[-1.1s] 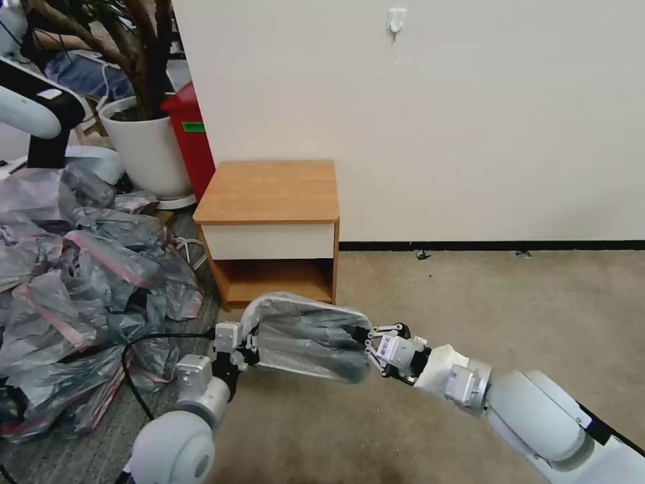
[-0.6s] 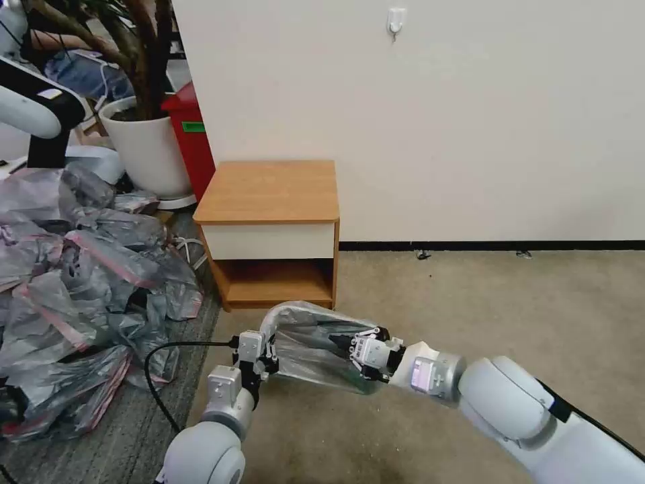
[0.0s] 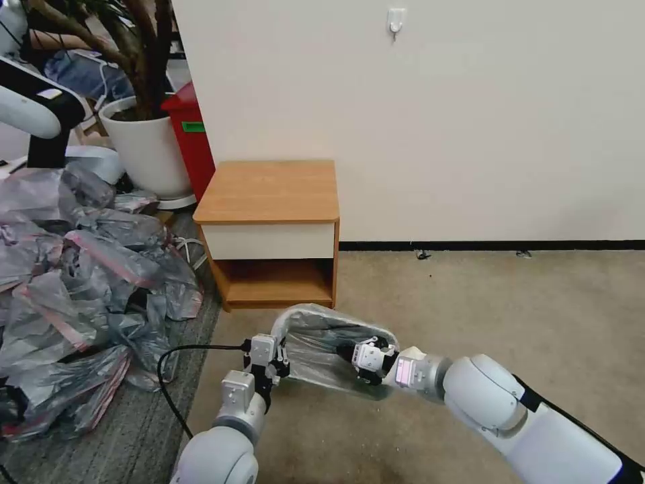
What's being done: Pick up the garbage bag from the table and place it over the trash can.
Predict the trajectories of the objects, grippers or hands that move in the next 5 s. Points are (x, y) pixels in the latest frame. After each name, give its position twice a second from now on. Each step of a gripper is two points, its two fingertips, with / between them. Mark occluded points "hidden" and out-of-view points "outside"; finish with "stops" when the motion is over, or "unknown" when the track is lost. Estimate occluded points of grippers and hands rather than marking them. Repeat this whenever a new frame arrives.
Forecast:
gray garbage bag: (336, 352) (351, 360) (358, 359) (354, 355) (344, 350) (342, 347) (342, 346) (343, 347) (346, 349) stops
pale green trash can: (337, 354) (352, 362) (359, 362) (355, 358) (345, 353) (343, 350) (343, 349) (344, 349) (347, 351) stops
robot's left gripper: (282, 330)/(283, 330) (300, 334)/(301, 334) (308, 333)/(309, 333) (306, 331)/(307, 331) (292, 324)/(293, 324) (293, 323)/(294, 323) (292, 324)/(293, 324) (294, 323)/(295, 324) stops
robot's right gripper: (339, 349)/(339, 349) (343, 352)/(343, 352) (352, 355)/(352, 356) (344, 349)/(344, 349) (331, 342)/(331, 342) (329, 341)/(329, 342) (326, 342)/(326, 342) (332, 343)/(332, 343) (337, 342)/(337, 343) (342, 343)/(342, 343) (344, 344)/(344, 344)

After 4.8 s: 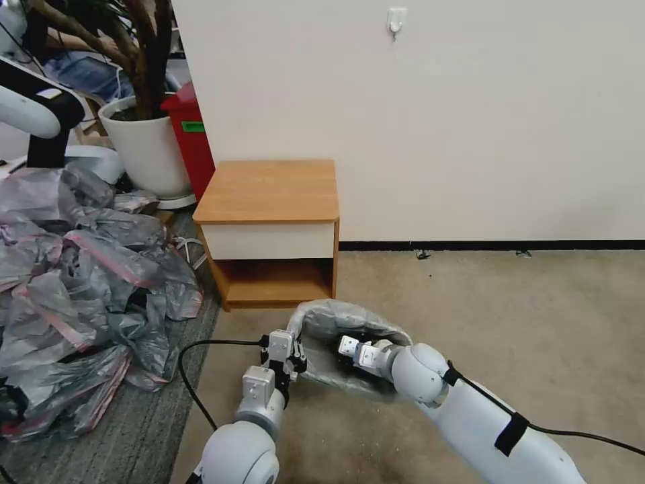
gray garbage bag: (349, 350) (347, 346) (338, 336) (332, 335) (325, 352) (321, 367) (320, 367) stops
pale green trash can: (350, 352) (348, 348) (339, 338) (333, 337) (323, 354) (318, 369) stops
robot's left gripper: (298, 326)/(299, 326) (297, 324)/(298, 324) (288, 317)/(289, 317) (281, 324)/(282, 324) (275, 360)/(276, 360) (269, 372)/(270, 371) (261, 378)/(269, 375) (247, 374)/(278, 364) (205, 309)/(251, 309) (166, 310)/(221, 310) (174, 323)/(226, 324)
robot's right gripper: (343, 344)/(343, 344) (340, 340)/(340, 340) (340, 336)/(340, 337) (362, 319)/(362, 319) (440, 250)/(427, 256) (476, 265)/(428, 272) (479, 270)/(419, 279) (477, 272)/(418, 281) (488, 262)/(427, 270) (461, 304)/(407, 313) (448, 323)/(399, 330)

